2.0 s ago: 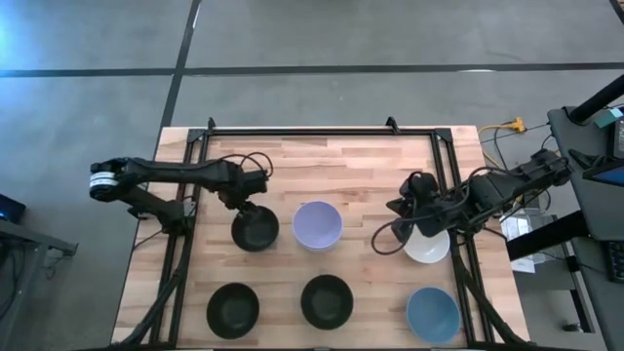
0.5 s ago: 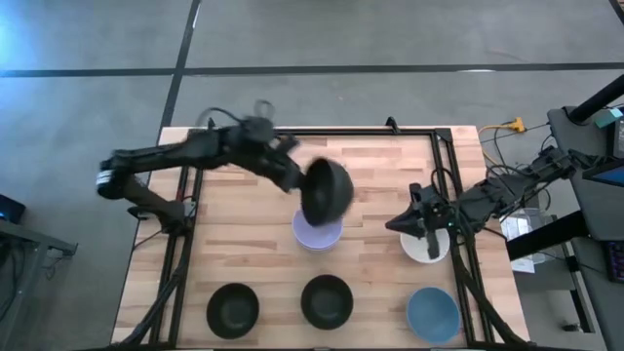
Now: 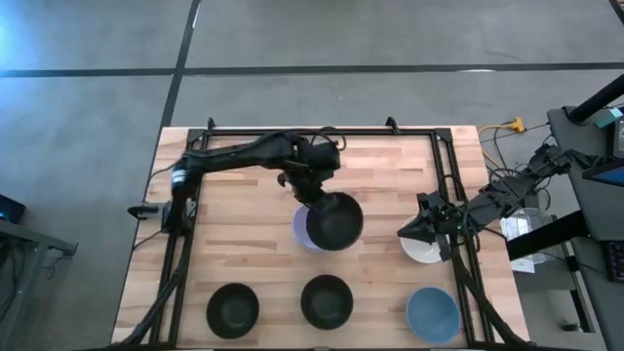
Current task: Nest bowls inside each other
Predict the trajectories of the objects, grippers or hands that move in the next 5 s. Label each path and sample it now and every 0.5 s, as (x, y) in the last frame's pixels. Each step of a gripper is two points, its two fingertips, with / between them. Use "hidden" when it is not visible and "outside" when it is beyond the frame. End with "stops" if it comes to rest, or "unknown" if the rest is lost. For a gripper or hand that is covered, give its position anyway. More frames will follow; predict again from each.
black bowl: (334, 221) (325, 225) (321, 225) (317, 224) stops
robot's left gripper: (319, 208)/(319, 208) (308, 212)/(308, 212) (306, 207)/(306, 207) (300, 209)/(301, 210) (297, 202)/(303, 209) (306, 201)/(307, 202) (304, 202)/(304, 202) (306, 201)/(306, 201) (301, 201)/(301, 201) (255, 229)/(255, 229) (240, 237)/(240, 237)
robot's right gripper: (397, 234)/(397, 234) (398, 234)/(398, 234) (398, 236)/(398, 236) (400, 239)/(400, 239) (400, 247)/(400, 247) (399, 247)/(399, 247) (399, 248)/(399, 248) (399, 248)/(399, 248) (399, 248)/(399, 248) (404, 252)/(404, 250) (401, 261)/(405, 250)

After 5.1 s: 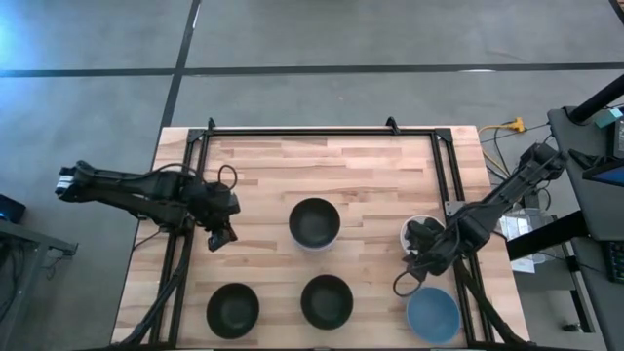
white bowl: (426, 240) (425, 239) (389, 221) (353, 204) (311, 215) (306, 213) (312, 214) (310, 221) stops
robot's left gripper: (238, 239)/(238, 239) (240, 239)/(240, 239) (244, 240)/(244, 240) (256, 243)/(256, 243) (253, 247)/(253, 247) (252, 248)/(252, 248) (246, 251)/(246, 251) (240, 251)/(240, 251) stops
robot's right gripper: (402, 259)/(406, 250) (407, 262)/(411, 256) (395, 261)/(395, 261) (362, 230)/(362, 230) (324, 241)/(324, 241) (322, 231)/(322, 231) (327, 234)/(327, 234) (320, 244)/(320, 244) (318, 250)/(315, 242) (314, 244)/(313, 244) (314, 245)/(314, 245)

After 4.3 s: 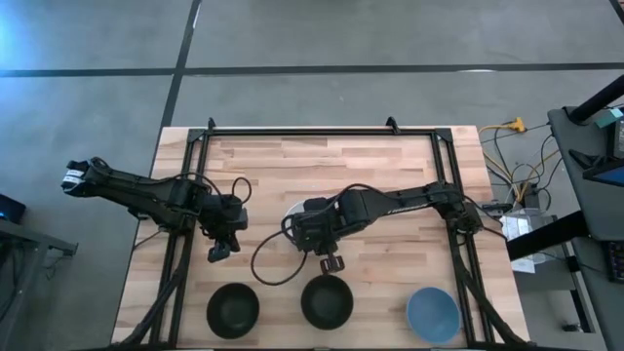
black bowl: (233, 311) (233, 311) (233, 311) (233, 311) (233, 309) (234, 307) (238, 291) (273, 242) (313, 202) (315, 212) (310, 216)
robot's left gripper: (240, 251)/(240, 251) (240, 251)/(240, 251) (240, 251)/(240, 251) (227, 262)/(227, 263) (235, 267)/(234, 277) (235, 279)/(236, 292) (238, 280)/(238, 281) (270, 221)/(270, 221) (303, 197)/(303, 197) (304, 200)/(304, 200) (298, 200)/(298, 200)
robot's right gripper: (313, 246)/(312, 241) (313, 244)/(313, 244) (313, 244)/(313, 244) (330, 219)/(330, 219) (355, 221)/(355, 221) (377, 231)/(377, 231) (403, 218)/(403, 218) (395, 222)/(395, 222) (382, 234)/(382, 234) stops

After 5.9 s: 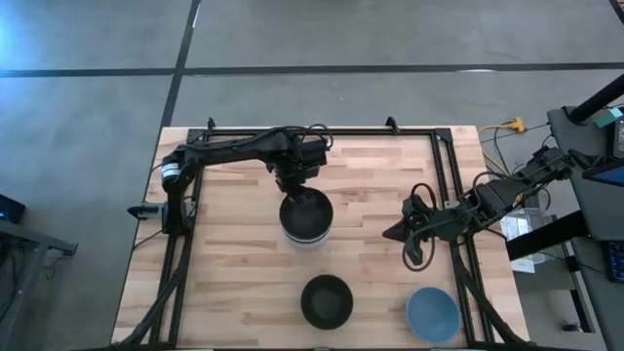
black bowl: (327, 302) (327, 302) (327, 302) (327, 302) (327, 302) (327, 302) (327, 302) (327, 302) (322, 307) (319, 310) (323, 283)
robot's left gripper: (295, 196)/(300, 203) (296, 186)/(301, 193) (298, 189)/(299, 190) (298, 192)/(299, 192) (297, 190)/(297, 191) (290, 186)/(291, 187) (271, 231)/(271, 231) (299, 283)/(299, 284) (283, 298)/(283, 298) (273, 303)/(274, 304) (269, 305)/(269, 306)
robot's right gripper: (383, 235)/(383, 235) (382, 235)/(382, 235) (381, 234)/(381, 234) (379, 234)/(379, 234) (371, 239)/(371, 239) (369, 241)/(369, 241) (365, 254)/(366, 252) (360, 279)/(362, 268) (336, 295)/(343, 287) (326, 302)/(329, 298) (333, 271)/(333, 271)

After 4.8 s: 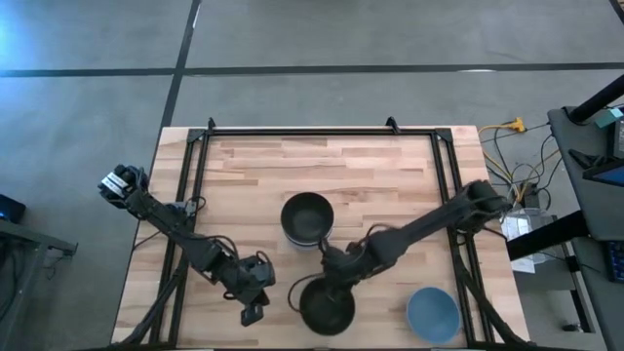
black bowl: (327, 306) (318, 248) (311, 202) (309, 209) (307, 215) (307, 216) stops
robot's left gripper: (270, 305)/(270, 306) (270, 302)/(270, 303) (266, 264)/(267, 264) (259, 233)/(259, 234) (259, 233)/(259, 234) (260, 239)/(260, 240) stops
robot's right gripper: (333, 286)/(333, 286) (329, 218)/(329, 218) (319, 188)/(320, 188) (315, 192)/(315, 192) (320, 200)/(321, 200) (319, 202)/(319, 202) (316, 203)/(318, 200) (309, 199)/(314, 194) (308, 198)/(314, 192) (300, 196)/(306, 188) (296, 191)/(300, 185)

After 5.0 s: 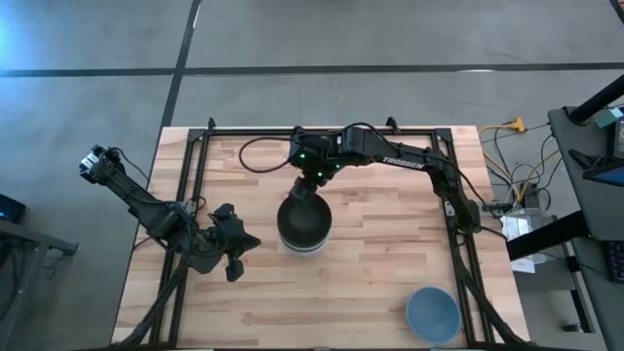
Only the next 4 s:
robot's right gripper: (296, 191)/(300, 185) (302, 191)/(306, 185) (313, 192)/(317, 186) (326, 209)/(329, 202) (327, 225)/(330, 218) (326, 234)/(329, 227) (325, 238)/(328, 231) (360, 260)/(362, 251) (418, 279)/(418, 271)

